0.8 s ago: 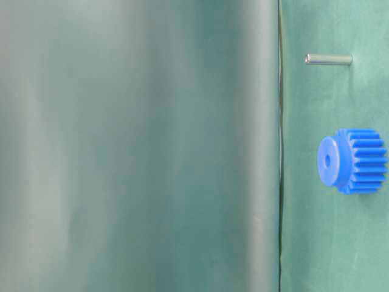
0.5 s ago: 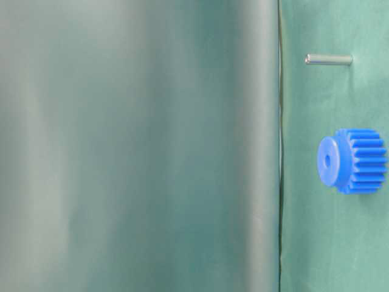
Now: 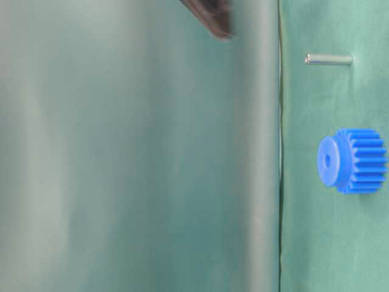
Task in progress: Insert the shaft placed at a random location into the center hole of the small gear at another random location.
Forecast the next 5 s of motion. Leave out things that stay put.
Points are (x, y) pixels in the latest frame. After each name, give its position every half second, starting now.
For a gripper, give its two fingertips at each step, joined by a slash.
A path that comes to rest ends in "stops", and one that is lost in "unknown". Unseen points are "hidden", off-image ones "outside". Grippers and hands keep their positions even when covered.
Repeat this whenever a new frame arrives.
metal shaft: (329, 60) (329, 60) (295, 61) (271, 68) (285, 104) (299, 139) (301, 162) (287, 164) (298, 166) (295, 165) (275, 164)
black robot gripper: (230, 38)/(221, 39) (312, 68)/(296, 66) (277, 68)/(268, 65) (251, 75)/(247, 72) (264, 112)/(261, 110) (277, 150)/(274, 147) (278, 174)/(274, 171) (263, 175)/(260, 172) (274, 176)/(271, 174) (271, 175)/(268, 172) (263, 173)/(259, 170)

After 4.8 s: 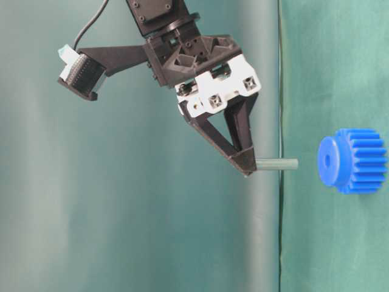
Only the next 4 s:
metal shaft: (275, 164) hidden hidden hidden (340, 160) stops
black robot gripper: (251, 173)/(247, 171) (282, 172)/(279, 169) (313, 170)/(310, 167) (312, 170)/(305, 166) (290, 171)/(277, 166) (236, 125)/(226, 127) (212, 34)/(202, 38) (185, 0)/(182, 0) outside

